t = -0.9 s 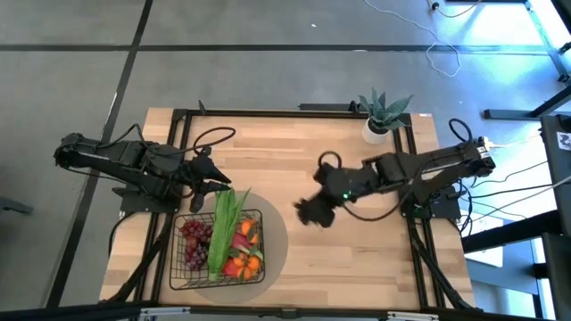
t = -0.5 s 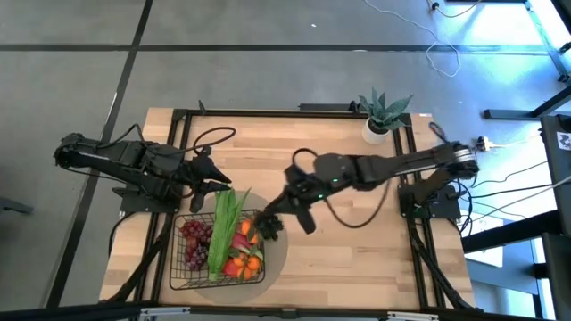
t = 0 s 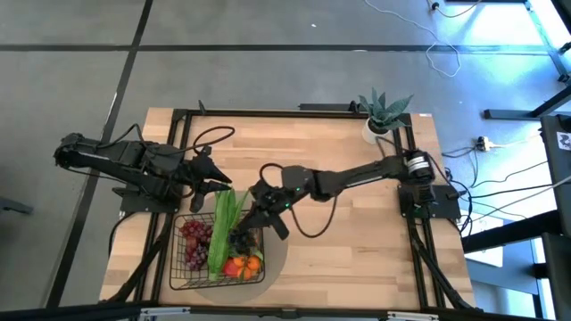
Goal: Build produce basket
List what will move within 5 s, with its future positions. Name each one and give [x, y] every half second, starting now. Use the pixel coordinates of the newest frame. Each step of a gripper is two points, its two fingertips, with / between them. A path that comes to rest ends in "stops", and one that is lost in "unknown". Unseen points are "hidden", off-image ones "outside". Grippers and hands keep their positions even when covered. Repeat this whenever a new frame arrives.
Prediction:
black grape bunch: [244, 239] [244, 252] [244, 251] stops
robot's left gripper: [232, 182]/[231, 187] [232, 182]/[231, 187] [231, 187]/[230, 192] [224, 203]/[222, 208] [222, 204]/[220, 209] [213, 197]/[213, 198] [194, 174]/[194, 174] [187, 169]/[187, 169] [194, 173]/[194, 173] stops
robot's right gripper: [239, 229]/[239, 229] [240, 247]/[240, 247] [240, 245]/[239, 243] [237, 240]/[236, 236] [250, 240]/[248, 238] [261, 209]/[260, 209] [314, 167]/[314, 167] [336, 166]/[336, 166] [348, 170]/[348, 170] [360, 175]/[360, 175] [368, 176]/[368, 176]

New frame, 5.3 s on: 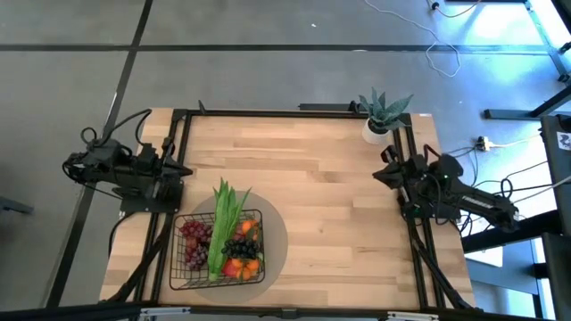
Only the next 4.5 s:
robot's left gripper: [193, 172]/[193, 172] [193, 172]/[193, 172] [216, 183]/[216, 183] [225, 192]/[225, 192] stops
robot's right gripper: [373, 175]/[373, 175] [368, 173]/[368, 173] [364, 179]/[364, 179] [361, 184]/[361, 184] stops

